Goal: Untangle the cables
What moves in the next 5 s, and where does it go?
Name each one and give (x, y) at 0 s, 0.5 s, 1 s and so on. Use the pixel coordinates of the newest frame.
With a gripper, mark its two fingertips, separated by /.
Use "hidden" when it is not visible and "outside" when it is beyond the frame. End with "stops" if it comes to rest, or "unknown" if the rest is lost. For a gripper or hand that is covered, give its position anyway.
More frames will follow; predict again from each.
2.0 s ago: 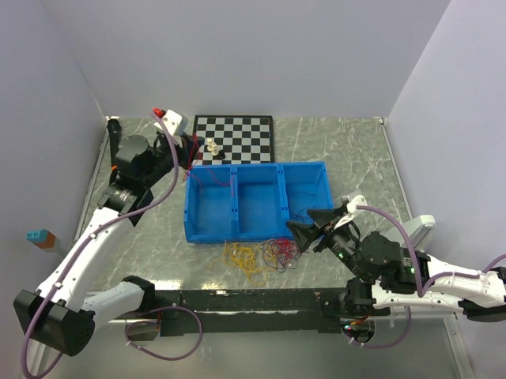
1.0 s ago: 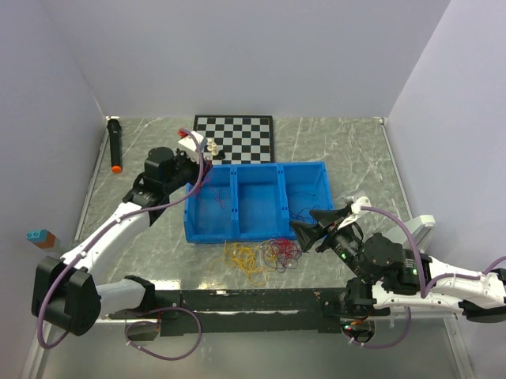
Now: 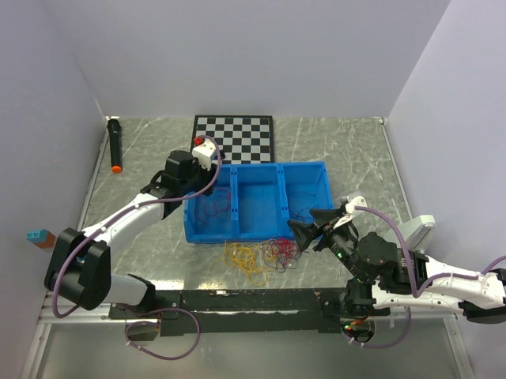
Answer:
red cable: (281, 252) (279, 252) (278, 251) (276, 251) (273, 250) (266, 250) (261, 250) (256, 244) (244, 235) (238, 228) (236, 218)
purple cable: (277, 254) (277, 254) (277, 255) (277, 257) (275, 258) (274, 261) (271, 263) (262, 260) (246, 256) (237, 251) (236, 246)
purple cable: (276, 260) (276, 260) (276, 260) (276, 260) (273, 262) (269, 265) (266, 266) (261, 264) (246, 261) (238, 258) (236, 253)
robot's left gripper: (204, 175)/(217, 181) (219, 178)/(228, 190) (238, 234)/(239, 249) (237, 234)/(239, 250) (240, 233)/(242, 253) (252, 233)/(252, 249) (250, 245)/(250, 246) (245, 227)/(245, 227) (237, 200)/(237, 200) (235, 198)/(235, 198) (234, 189)/(234, 189)
robot's right gripper: (286, 220)/(308, 209) (284, 229)/(307, 220) (278, 254)/(300, 247) (277, 242)/(288, 239) (277, 245)/(277, 245) (252, 242)/(252, 242) (249, 243)/(249, 243) (257, 248)/(274, 231) (257, 254)/(275, 236) (238, 250)/(255, 231) (244, 240)/(245, 240)

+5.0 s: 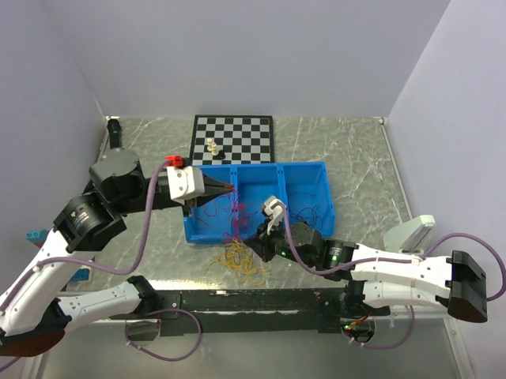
red cable: (236, 217) (225, 198) (211, 182) (214, 183) (213, 182) (208, 175) (189, 140) (207, 164) (219, 167) (220, 183) (218, 201)
purple cable: (236, 246) (236, 247) (222, 237) (221, 242) (220, 240) (228, 259) (244, 272) (249, 275) (251, 274) stops
purple cable: (236, 253) (238, 253) (224, 246) (223, 248) (222, 249) (229, 265) (240, 273) (245, 275) (247, 275) stops
robot's left gripper: (233, 187)/(233, 187) (211, 149)/(211, 149) (184, 117)/(184, 117) (194, 128)/(194, 128) (195, 131)/(195, 131) (184, 120)/(184, 120) (141, 85)/(141, 85) (169, 107)/(169, 107) (209, 140)/(209, 140) (209, 144)/(209, 144) (192, 136)/(192, 136)
robot's right gripper: (245, 240)/(245, 240) (260, 262)/(260, 262) (257, 272)/(270, 261) (230, 250)/(245, 230) (219, 238)/(225, 229) (236, 254)/(236, 254) (262, 268)/(262, 267) (247, 249)/(256, 241) (257, 256)/(264, 251) (261, 254)/(268, 249) (263, 254)/(270, 249)

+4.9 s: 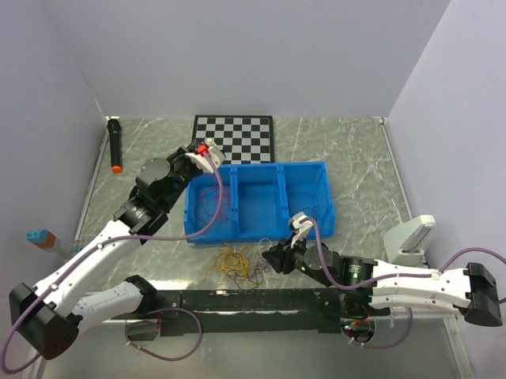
purple cable: (253, 272) (253, 272) (253, 272) (253, 272) (253, 272) (255, 271) (255, 270) (255, 266) (261, 260) (281, 227) (308, 205)
purple cable: (249, 275) (249, 275) (249, 275) (249, 275) (249, 275) (251, 276) (251, 275) (251, 274) (255, 271) (263, 257) (269, 254)
yellow cable bundle: (234, 263) (234, 263) (234, 263) (234, 263) (234, 263) (236, 265) (237, 265) (237, 265) (243, 261) stops
robot's left gripper: (196, 142)/(196, 142) (197, 154)/(197, 154) (207, 181)/(207, 181) (213, 172)/(218, 181) (231, 229)/(227, 251) (238, 243)/(232, 262) (241, 253)/(236, 269) (240, 261)/(239, 261) (237, 263)/(237, 263) (224, 271)/(224, 271) (218, 273)/(218, 273)
robot's right gripper: (263, 253)/(270, 248) (263, 254)/(270, 249) (263, 253)/(271, 248) (261, 255)/(272, 248) (265, 262)/(278, 255) (263, 269)/(276, 261) (262, 269)/(265, 267) (260, 255)/(260, 255) (275, 236)/(275, 236) (315, 173)/(315, 173) (355, 137)/(355, 137)

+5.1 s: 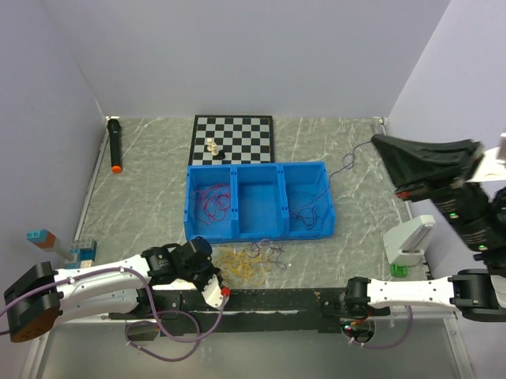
purple cable: (312, 202) (318, 195) (305, 182) (324, 165) (349, 151) (357, 148) (365, 148) (402, 142) (410, 132) (282, 114) (316, 111)
purple cable: (270, 254) (284, 257) (274, 254) (267, 257) (268, 262) (273, 264) (273, 265) (272, 269) (270, 272) (265, 271) (262, 272)
yellow cable bundle: (241, 265) (244, 264) (245, 265) (247, 266) (250, 266) (253, 265) stops
robot's left gripper: (218, 273)/(218, 273) (229, 242)/(226, 257) (261, 241)/(262, 260) (264, 247)/(264, 247) (251, 252)/(251, 265) (252, 252)/(251, 271) (259, 250)/(259, 269) (244, 270)/(244, 270) (250, 253)/(250, 253) (243, 253)/(243, 253) (238, 256)/(238, 256)
robot's right gripper: (365, 131)/(365, 131) (391, 107)/(391, 107) (322, 120)/(322, 120) (348, 108)/(348, 108) (405, 80)/(405, 80) (407, 66)/(407, 66) (418, 64)/(418, 64) (489, 43)/(489, 43) (394, 47)/(394, 47) (292, 68)/(292, 68) (313, 57)/(313, 57)

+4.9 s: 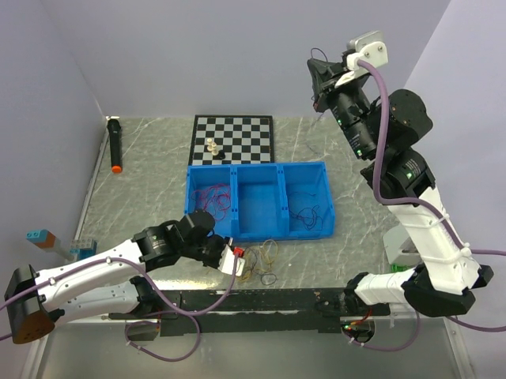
purple cable: (316, 111) (315, 112) (314, 114) (339, 120) (323, 137) (307, 178) (304, 206) stops
robot's left gripper: (239, 256)/(239, 256) (238, 256)/(238, 256) (236, 254)/(236, 254) (235, 254)/(235, 254) (235, 254)/(235, 254) (234, 253)/(234, 253) (235, 252)/(235, 252) (235, 251)/(235, 251) (234, 250)/(234, 250) (233, 249)/(233, 249) (233, 246)/(233, 249)
robot's right gripper: (311, 58)/(311, 58) (321, 62)/(321, 62) (317, 72)/(317, 72) (348, 44)/(348, 44) (323, 84)/(323, 84) (312, 148)/(312, 148) (297, 180)/(297, 180) (286, 180)/(308, 183) (271, 214)/(288, 206) (250, 258)/(261, 245) (247, 246)/(247, 246)

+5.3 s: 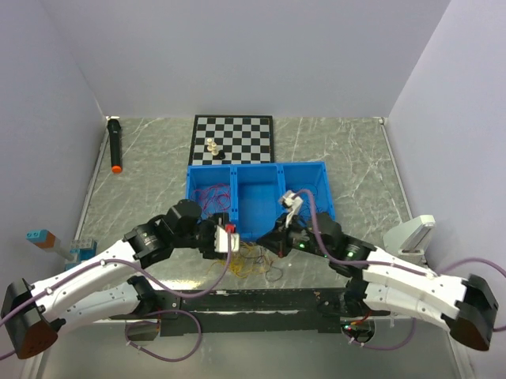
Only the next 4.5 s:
purple cable: (266, 265) (267, 255) (268, 248) (270, 246) (279, 233) (302, 205) (355, 176) (388, 170) (401, 184) (414, 198)
yellow cable bundle: (244, 261) (252, 260) (258, 260) (261, 260) (260, 257) (250, 257) (263, 250) (273, 244) (277, 238) (281, 233)
robot's left gripper: (231, 224)/(231, 247) (232, 243)/(230, 266) (250, 237)/(250, 254) (254, 255)/(253, 259) (240, 263)/(240, 263) (211, 276)/(211, 276) (209, 277)/(209, 277) (199, 271)/(199, 271) (184, 261)/(184, 261) (180, 259)/(180, 259)
robot's right gripper: (257, 240)/(257, 240) (267, 236)/(267, 236) (270, 234)/(270, 234) (272, 232)/(272, 232) (291, 206)/(291, 206) (321, 172)/(321, 172) (398, 126)/(398, 126) (432, 105)/(432, 105) outside outside

